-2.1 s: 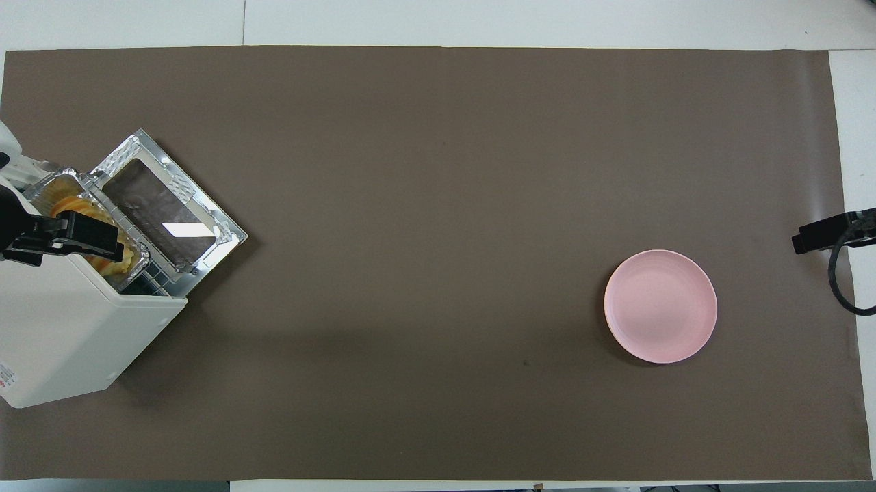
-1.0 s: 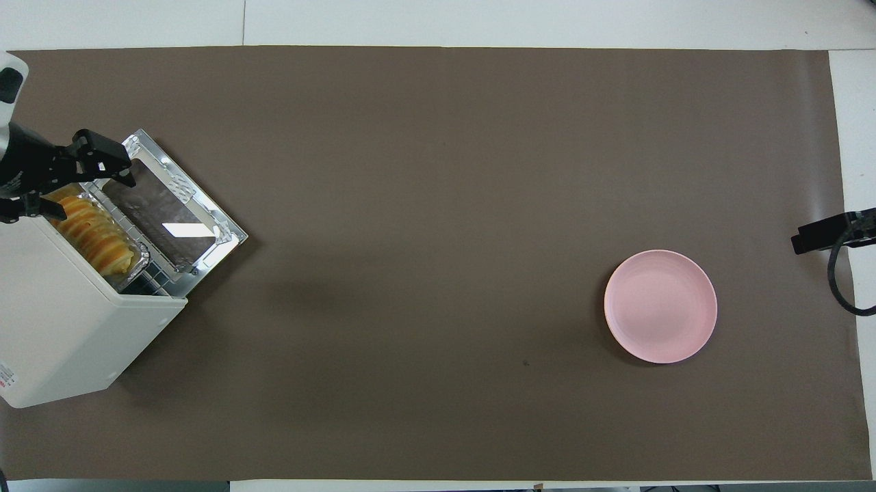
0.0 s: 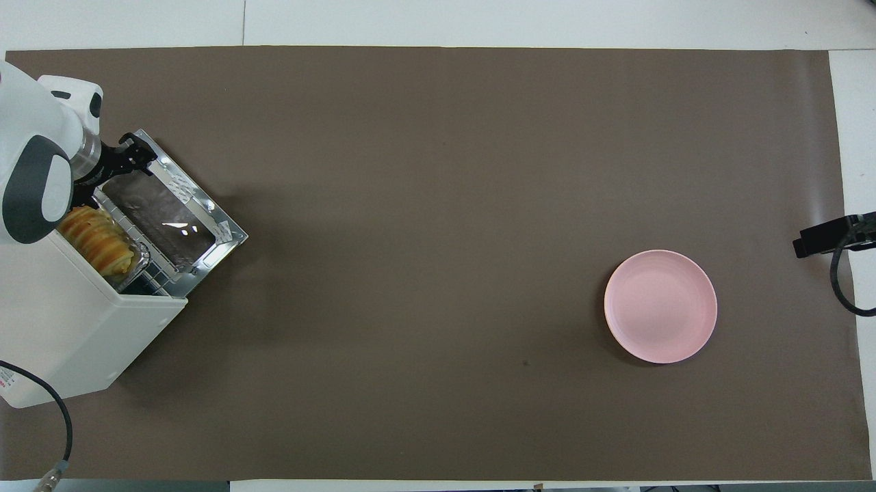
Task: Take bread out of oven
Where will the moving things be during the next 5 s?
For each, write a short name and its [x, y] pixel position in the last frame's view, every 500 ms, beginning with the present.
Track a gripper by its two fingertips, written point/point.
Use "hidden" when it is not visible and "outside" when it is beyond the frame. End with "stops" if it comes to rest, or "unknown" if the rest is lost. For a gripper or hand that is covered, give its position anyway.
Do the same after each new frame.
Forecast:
aluminium foil tray: [89, 230] [92, 230] [125, 229] [273, 233] [372, 243] [427, 253] stops
golden ridged bread roll: [92, 235] [94, 235] [131, 221] [281, 223] hidden hidden [434, 251] stops
robot's left gripper: [141, 173]/[92, 204] [137, 194]/[102, 217] [146, 204]/[145, 205] [314, 186]/[313, 186] [447, 250]/[446, 250] [455, 240]/[442, 241] [382, 176]/[323, 190] [141, 199]/[58, 212] [76, 247]/outside [100, 266]/[14, 276] [98, 263]/[12, 273]
robot's right gripper: [875, 238]/[802, 248] outside/[802, 248] outside/[802, 248] outside/[802, 248] [875, 241]/[802, 250] outside/[803, 251] outside/[803, 254] [815, 236]/[741, 245] [664, 228]/[596, 228] [550, 227]/[494, 221] [493, 240]/[444, 233]

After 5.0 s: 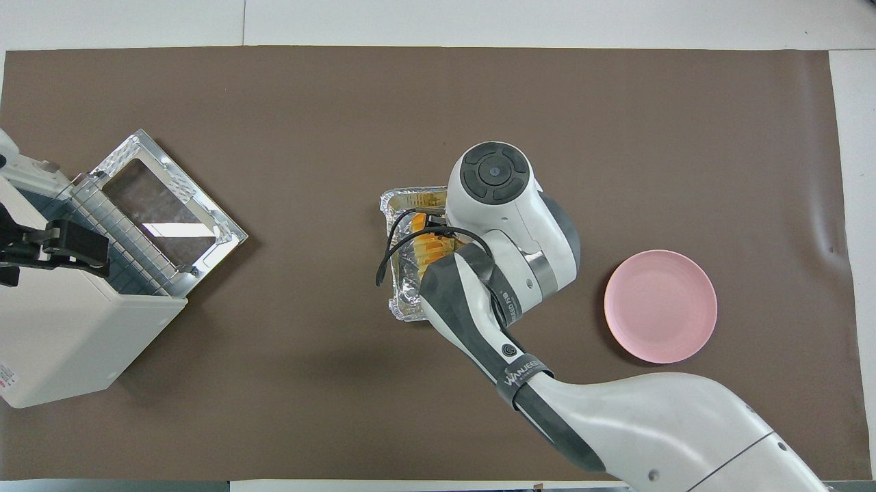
aluminium foil tray: [427, 253] [427, 253] [430, 251] [433, 238] [491, 207] [594, 168] [624, 163] stops
golden ridged bread roll: [434, 251] [434, 251] [439, 251] [444, 239] [500, 208] [596, 170] [626, 164] stops
robot's left gripper: [99, 262]/[13, 271] [116, 266]/[34, 274] [108, 265]/[25, 275] stops
robot's right gripper: [493, 239]/[444, 233] [488, 241]/[450, 236] [470, 240]/[468, 240] [472, 228]/[471, 228] [578, 164]/[577, 164] [648, 153]/[647, 153] [654, 149]/[653, 149] [657, 148]/[651, 148] [694, 148]/[650, 153] [662, 143]/[611, 149] [654, 154]/[607, 161]

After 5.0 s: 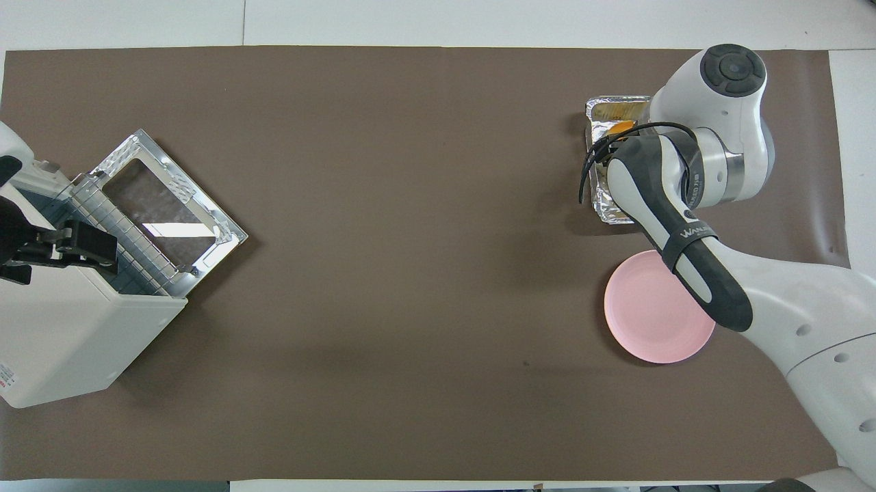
golden ridged bread roll: [628, 161] [628, 160] [632, 157] [656, 165] [691, 231] [694, 285] [663, 299] [636, 296] stops
robot's right gripper: [653, 154]/[607, 161] [634, 156]/[620, 157] [631, 154]/[627, 154] [654, 157]/[648, 158] [703, 220]/[697, 220] [696, 292]/[690, 293] [652, 297]/[647, 298] [639, 293]/[634, 293] [654, 292]/[623, 295] [708, 269]/[651, 275] [824, 251]/[757, 259]

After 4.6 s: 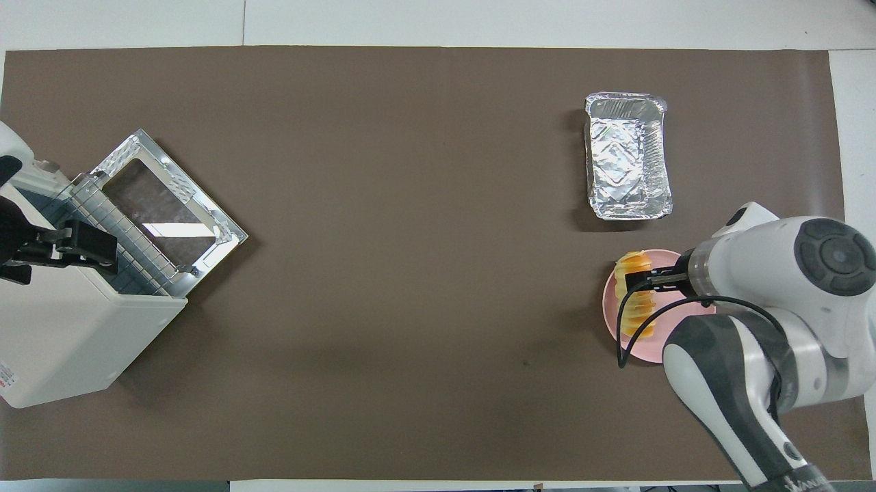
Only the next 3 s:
robot's right gripper: [736, 259]/[676, 265] [847, 257]/[778, 266] outside/[817, 264] [869, 228]/[796, 238] outside/[836, 258] outside/[837, 259] outside/[837, 249]

